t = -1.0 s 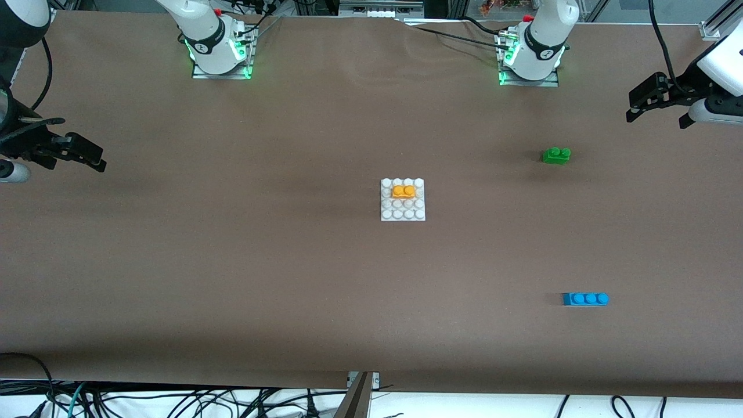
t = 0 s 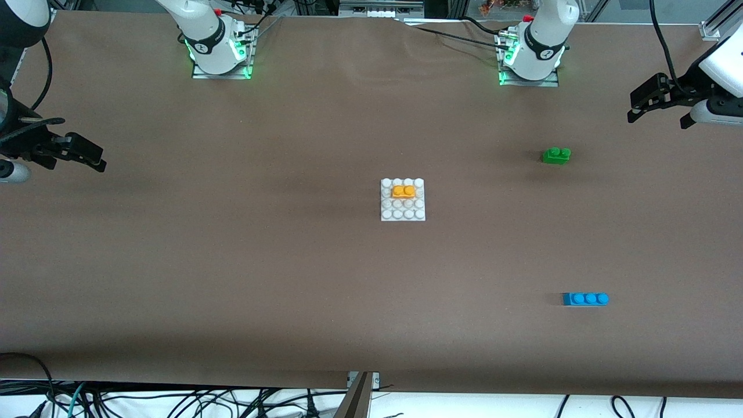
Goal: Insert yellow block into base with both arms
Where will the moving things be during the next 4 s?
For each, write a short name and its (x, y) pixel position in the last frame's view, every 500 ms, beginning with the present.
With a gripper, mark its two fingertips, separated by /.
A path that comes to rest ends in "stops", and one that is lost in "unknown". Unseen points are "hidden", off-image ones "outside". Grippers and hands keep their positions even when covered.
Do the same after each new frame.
robot's left gripper: (631, 118)/(679, 123) (626, 121)/(674, 127) (623, 123)/(671, 129) (619, 123)/(667, 129) (619, 122)/(666, 128) (618, 121)/(666, 127) (617, 128)/(664, 134) (605, 132)/(653, 139) (604, 132)/(651, 139)

